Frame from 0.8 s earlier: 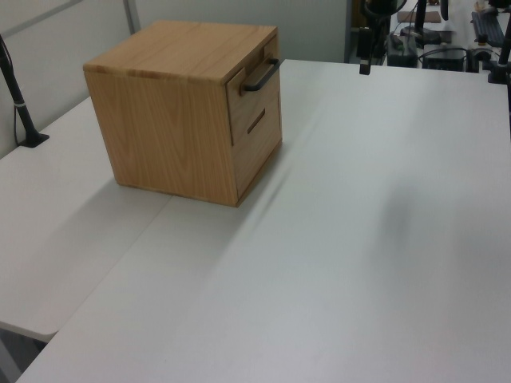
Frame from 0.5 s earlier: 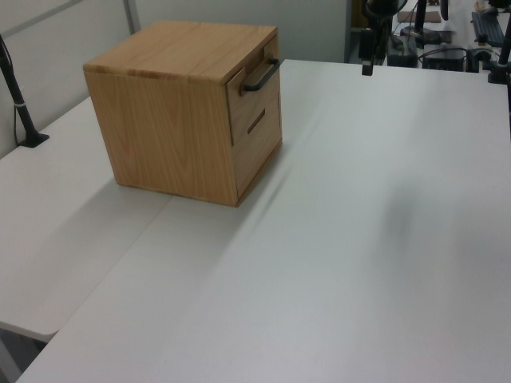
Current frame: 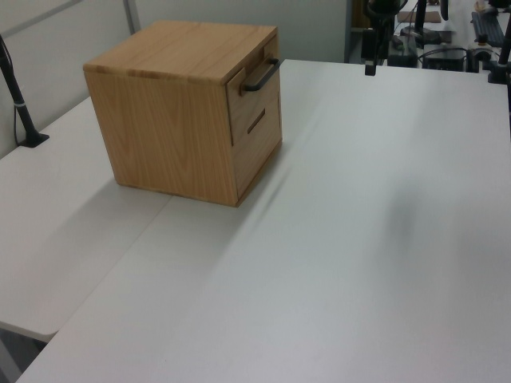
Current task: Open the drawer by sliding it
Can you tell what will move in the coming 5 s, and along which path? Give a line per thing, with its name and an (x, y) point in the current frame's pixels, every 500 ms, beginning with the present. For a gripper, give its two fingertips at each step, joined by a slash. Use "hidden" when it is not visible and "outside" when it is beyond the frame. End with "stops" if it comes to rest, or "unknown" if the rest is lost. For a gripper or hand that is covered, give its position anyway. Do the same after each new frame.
gripper: (383, 59)/(371, 75) (389, 62)/(378, 78) (391, 62)/(379, 78) (383, 63)/(373, 79) (356, 68)/(346, 84) (343, 61)/(346, 79) (322, 45)/(341, 67) (290, 38)/(313, 64) (278, 56)/(303, 80) (264, 72)/(285, 92) (264, 78)/(274, 88)

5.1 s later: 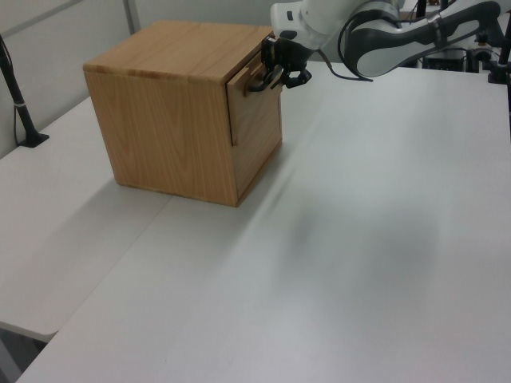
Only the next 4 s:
wooden drawer with black handle: (224, 91) (238, 93) (257, 95) (279, 98) (291, 101) stops
gripper: (265, 79)/(273, 87) (277, 83)/(282, 87) (306, 88)/(310, 92) (332, 91)/(337, 95) (348, 96)/(354, 101) (348, 83)/(373, 103) (373, 67)/(391, 92) (391, 62)/(380, 83) (385, 65)/(374, 85)

